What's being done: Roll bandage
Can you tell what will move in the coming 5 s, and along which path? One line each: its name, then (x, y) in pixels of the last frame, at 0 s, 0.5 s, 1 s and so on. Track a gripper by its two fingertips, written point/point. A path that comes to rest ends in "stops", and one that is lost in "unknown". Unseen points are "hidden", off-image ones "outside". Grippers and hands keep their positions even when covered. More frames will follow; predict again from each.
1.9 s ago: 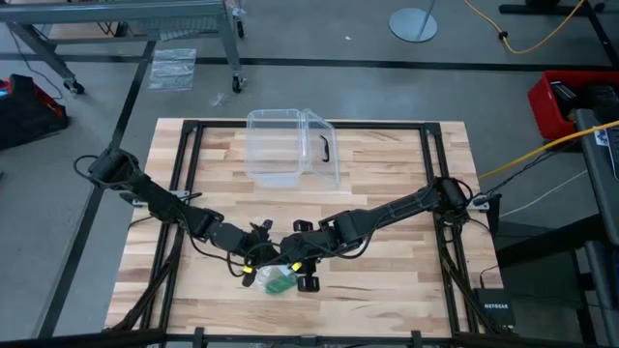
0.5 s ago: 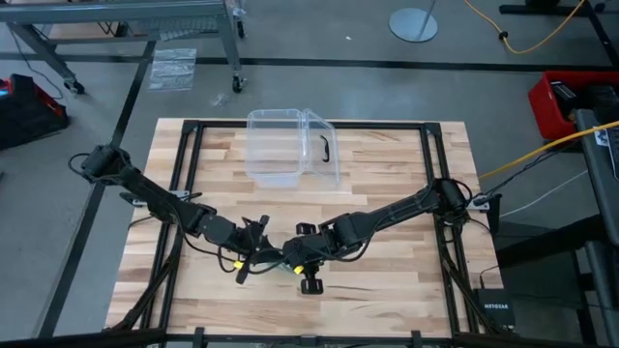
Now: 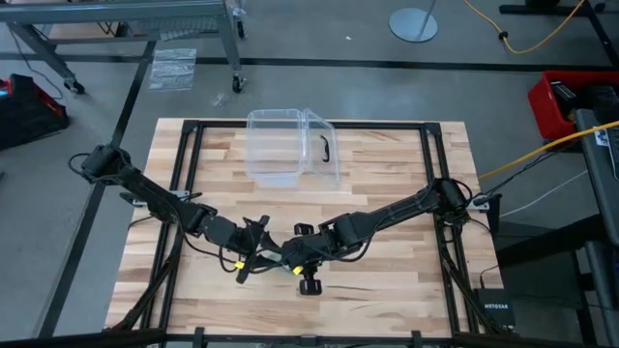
robot's left gripper: (285, 256)/(282, 266) (285, 256)/(283, 265) (285, 256)/(282, 265) (284, 260)/(283, 261) (284, 260)/(284, 260) (283, 253)/(283, 253) (279, 254)/(279, 255) (279, 252)/(276, 262) (279, 253)/(277, 260) (278, 258)/(278, 258) (279, 253)/(279, 253)
robot's right gripper: (292, 268)/(292, 267) (286, 264)/(286, 263) (282, 263)/(282, 261) (283, 263)/(283, 262) (284, 263)/(284, 262) (288, 265)/(288, 263) (289, 264)/(289, 263) (282, 262)/(282, 261) stops

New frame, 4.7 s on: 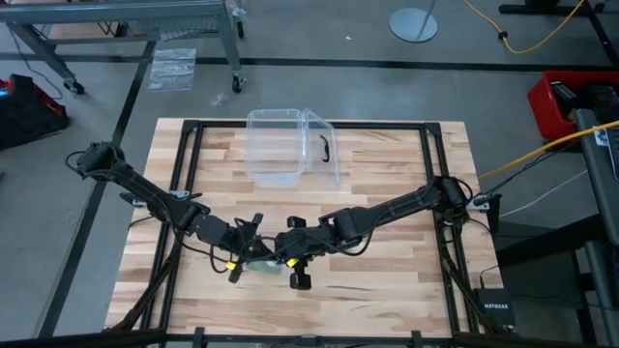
green bandage in clear plastic bag: (266, 262) (268, 262) (269, 262) (271, 262) (270, 261) (270, 263) (270, 263) (270, 264) (270, 267) (271, 272) (272, 276)

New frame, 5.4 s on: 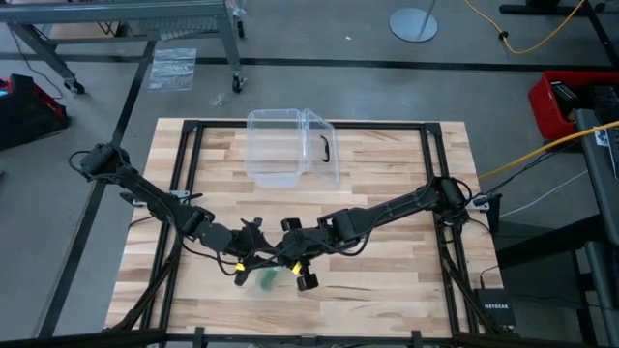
green bandage in clear plastic bag: (271, 274) (272, 271) (267, 267) (268, 266) (271, 265) (273, 264) (271, 264) (269, 262) (269, 261) (270, 262) (265, 253)
robot's left gripper: (281, 255)/(279, 264) (280, 259)/(279, 260) (279, 263)/(279, 263) (276, 266)/(276, 266) (283, 248)/(281, 256) (285, 251)/(283, 262) (283, 249)/(281, 259) (283, 253)/(282, 256) (282, 258)/(282, 258) (281, 258)/(281, 258) (273, 245)/(273, 245)
robot's right gripper: (280, 263)/(280, 262) (283, 265)/(283, 263) (286, 265)/(285, 264) (294, 263)/(294, 262) (298, 258)/(298, 257) (288, 254)/(288, 253) (285, 255)/(285, 254) (285, 257)/(284, 255) (285, 258)/(284, 256) (285, 260)/(284, 253) (302, 244)/(301, 237)

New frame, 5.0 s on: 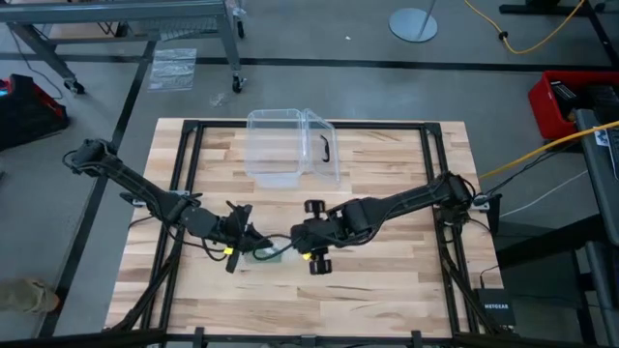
green bandage in clear plastic bag: (265, 253) (263, 248) (274, 232) (285, 253) (283, 258) (284, 260) (286, 263) stops
robot's left gripper: (273, 245)/(273, 245) (275, 238)/(275, 238) (284, 225)/(284, 225) (295, 244)/(295, 244) (298, 252)/(298, 252) stops
robot's right gripper: (302, 244)/(301, 237) (337, 231)/(338, 224) (326, 253)/(328, 246) (317, 262)/(317, 255) (310, 261)/(311, 254) (306, 259)/(306, 252) (301, 259)/(302, 253) (302, 257)/(302, 256) (301, 259)/(301, 258) (302, 264)/(302, 263) (302, 272)/(302, 260)

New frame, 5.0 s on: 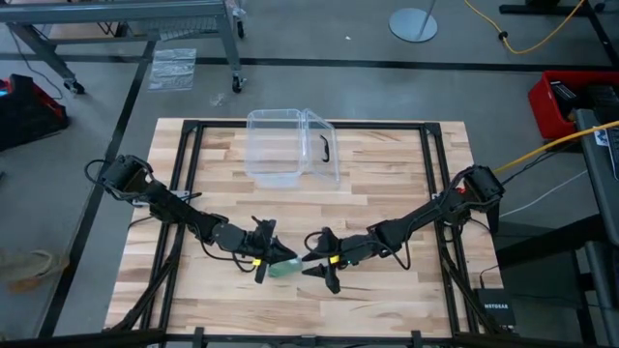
robot's left gripper: (297, 257)/(297, 257) (293, 265)/(293, 265) (295, 262)/(295, 262) (297, 260)/(297, 260) (297, 260)/(297, 260) (297, 260)/(297, 260) (297, 260)/(297, 260) (297, 257)/(297, 257) (298, 255)/(298, 255) (299, 251)/(299, 253) (295, 261)/(293, 270)

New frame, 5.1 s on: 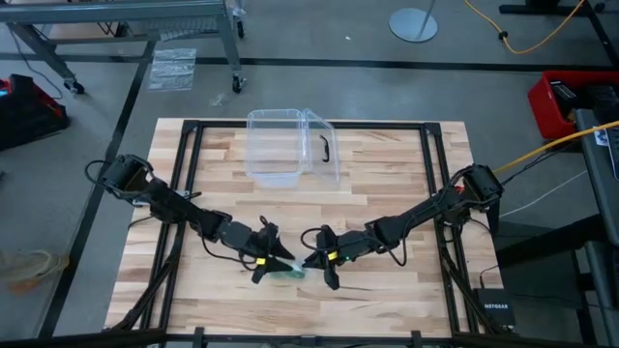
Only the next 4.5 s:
green bandage in clear plastic bag: (287, 269) (286, 269) (287, 264) (282, 258) (279, 258) (281, 260) stops
robot's left gripper: (295, 260)/(293, 269) (296, 257)/(294, 266) (297, 263)/(296, 266) (298, 259)/(298, 259) (295, 258)/(295, 258) (293, 258)/(292, 263) (295, 254)/(293, 260) (294, 258)/(294, 258) stops
robot's right gripper: (303, 264)/(303, 263) (298, 259)/(298, 258) (293, 254)/(293, 253) (293, 258)/(293, 257) (295, 261)/(295, 260) stops

